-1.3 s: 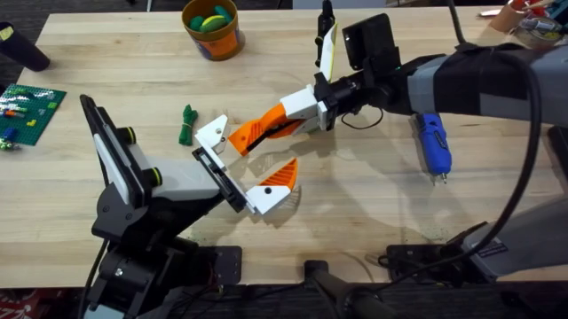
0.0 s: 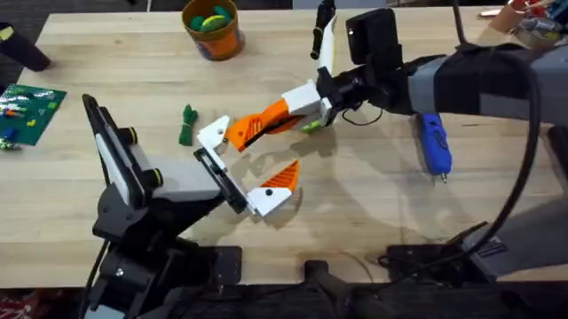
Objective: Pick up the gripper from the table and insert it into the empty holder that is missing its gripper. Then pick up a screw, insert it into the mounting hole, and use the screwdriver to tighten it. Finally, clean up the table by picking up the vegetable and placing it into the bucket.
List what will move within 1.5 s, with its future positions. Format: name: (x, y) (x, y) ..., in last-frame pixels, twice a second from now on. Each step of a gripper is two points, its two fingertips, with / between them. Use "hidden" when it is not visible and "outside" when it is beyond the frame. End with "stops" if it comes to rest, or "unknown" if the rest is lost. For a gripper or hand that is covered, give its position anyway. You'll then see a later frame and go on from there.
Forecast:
right gripper: (242, 144)/(247, 146) (239, 143)/(243, 145) (235, 143)/(240, 145) (222, 146)/(226, 149)

